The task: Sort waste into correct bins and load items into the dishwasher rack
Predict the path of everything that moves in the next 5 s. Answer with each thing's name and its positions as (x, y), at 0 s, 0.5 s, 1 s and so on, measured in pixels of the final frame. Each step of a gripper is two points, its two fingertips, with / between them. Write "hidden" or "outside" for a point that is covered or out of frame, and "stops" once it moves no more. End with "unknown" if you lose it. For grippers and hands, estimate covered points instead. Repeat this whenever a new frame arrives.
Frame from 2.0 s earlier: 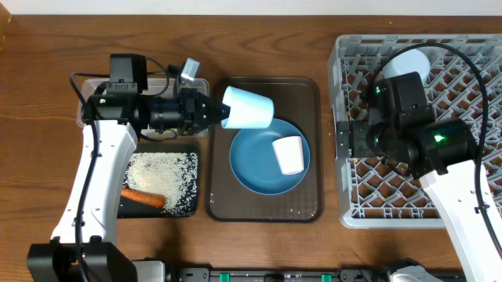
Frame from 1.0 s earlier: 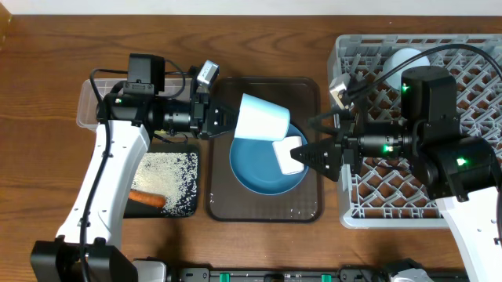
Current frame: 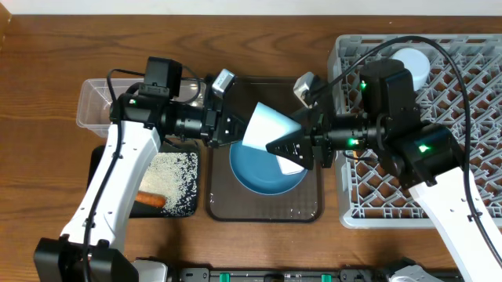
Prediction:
light blue cup: (271, 129) (267, 132) (267, 128) (314, 131) (360, 135) (383, 137) (386, 135) (391, 135) (394, 137) (396, 142) (395, 147)
robot's left gripper: (261, 133)/(261, 132) (258, 142)/(258, 141) (247, 147)/(254, 144) (209, 140)/(235, 133) (201, 141)/(232, 133) stops
robot's right gripper: (269, 146)/(277, 128) (266, 146)/(274, 128) (268, 139)/(277, 121) (303, 135)/(322, 126) (358, 139)/(385, 138) (373, 139)/(399, 141) (375, 133)/(401, 136) (389, 127)/(414, 133) (386, 133)/(411, 138) (387, 136)/(412, 141) (389, 141)/(416, 147)

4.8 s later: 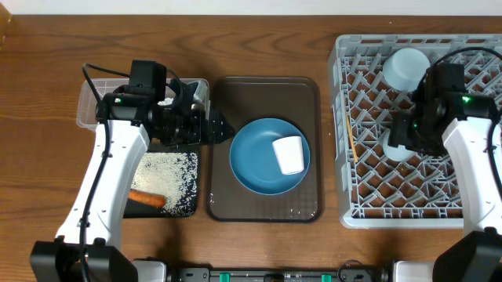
light blue cup: (398, 145) (391, 149) (383, 153) stops
pale pink cup: (289, 155) (289, 155) (289, 155) (289, 155) (289, 155) (289, 155) (289, 155) (289, 155) (292, 166) (293, 170) (289, 173)
robot's left gripper: (201, 140)/(232, 133) (201, 140)/(232, 133) (201, 140)/(232, 133) (201, 140)/(232, 133) (201, 128)/(232, 123) (244, 111)/(276, 117) (279, 122)/(310, 135) (273, 138)/(300, 150) (279, 157)/(304, 166) (287, 147)/(309, 160) (294, 141)/(315, 154)
robot's right gripper: (391, 139)/(416, 146) (385, 141)/(422, 149) (383, 147)/(416, 155) (371, 133)/(409, 143) stops

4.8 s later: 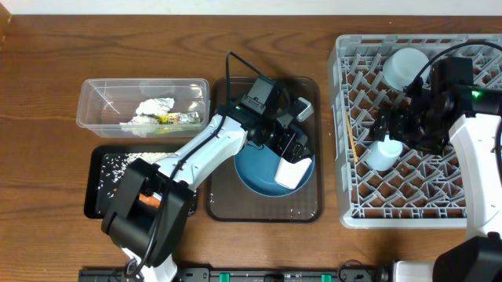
pale pink cup: (293, 171) (283, 175) (273, 180) (261, 182) (250, 173) (255, 172) (267, 182) (264, 183) (255, 177) (251, 172) (248, 167)
blue plate: (275, 158) (275, 159) (275, 160) (272, 166) (265, 167) stops
robot's left gripper: (291, 140)/(313, 153) (294, 146)/(316, 158) (288, 161)/(311, 171) (256, 166)/(283, 177) (232, 151)/(261, 161) (220, 136)/(253, 146) (245, 148)/(278, 156) (244, 161)/(274, 170) (222, 165)/(252, 176) (227, 150)/(260, 165) (231, 144)/(263, 157)

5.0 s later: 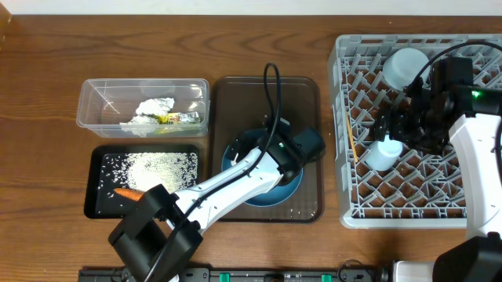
pale pink cup: (248, 167) hidden hidden hidden hidden hidden hidden (246, 122) stops
robot's left gripper: (232, 143)/(264, 157) (231, 149)/(261, 162) (227, 150)/(252, 160) (224, 153)/(242, 161) (225, 150)/(239, 155) (231, 151)/(234, 152) (242, 144)/(244, 144) (228, 120)/(228, 119) (236, 124)/(236, 124) (238, 127)/(238, 127) (238, 128)/(239, 127)
robot's right gripper: (370, 133)/(408, 143) (370, 133)/(408, 144) (370, 133)/(408, 143) (370, 133)/(408, 144) (370, 133)/(408, 144) (370, 133)/(408, 143) (370, 133)/(408, 143) (370, 133)/(408, 143) (370, 133)/(408, 143) (370, 133)/(408, 144) (356, 133)/(389, 151)

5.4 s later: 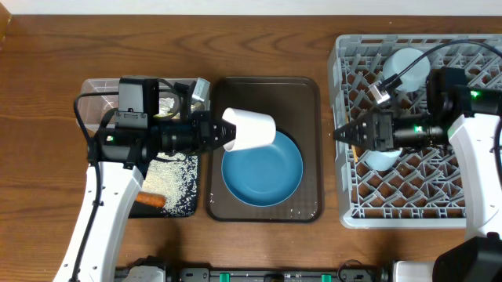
pale pink cup: (249, 129) (257, 137) (269, 147) (271, 149) (271, 147) (270, 146) (267, 144) (264, 143) (258, 141) (269, 134) (314, 120)
robot's left gripper: (240, 134)/(240, 133) (246, 138)/(247, 138) (263, 151)/(263, 151) (263, 151)/(263, 151) (264, 149)/(264, 149) (264, 149)/(264, 149) (261, 147)/(262, 146) (260, 146)/(262, 145) (250, 146)/(255, 144) (240, 146)/(247, 144) (239, 147)/(246, 146)
robot's right gripper: (333, 136)/(344, 138) (301, 170)/(295, 144) (293, 172)/(281, 138) (292, 167)/(282, 140) (291, 165)/(282, 138) (283, 165)/(273, 138) (276, 162)/(269, 139) (273, 161)/(267, 139) (265, 156)/(265, 138) (265, 147)/(270, 132) (287, 130)/(301, 122)

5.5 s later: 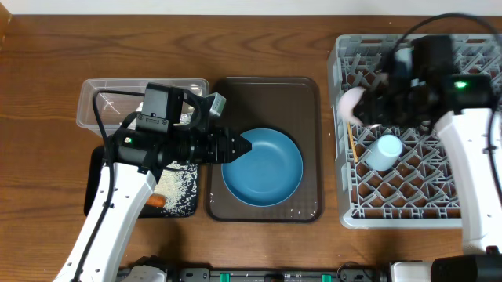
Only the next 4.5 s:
pale pink cup: (358, 106) (392, 93) (394, 91) (391, 91) (387, 93) (384, 93) (380, 94) (380, 97) hidden hidden
robot's left gripper: (235, 151)/(249, 147) (234, 151)/(250, 147) (234, 151)/(250, 147) (234, 152)/(250, 148) (234, 152)/(250, 148) (234, 152)/(250, 148) (234, 152)/(250, 148) (231, 151)/(248, 147) (212, 147)/(233, 143) (189, 155)/(215, 150)
robot's right gripper: (358, 111)/(381, 113) (389, 98)/(415, 102) (382, 94)/(407, 97) (380, 95)/(404, 99) (378, 96)/(402, 100) (377, 95)/(399, 99) (369, 92)/(407, 99) (375, 87)/(415, 95) (344, 106)/(371, 112) (300, 124)/(311, 122)

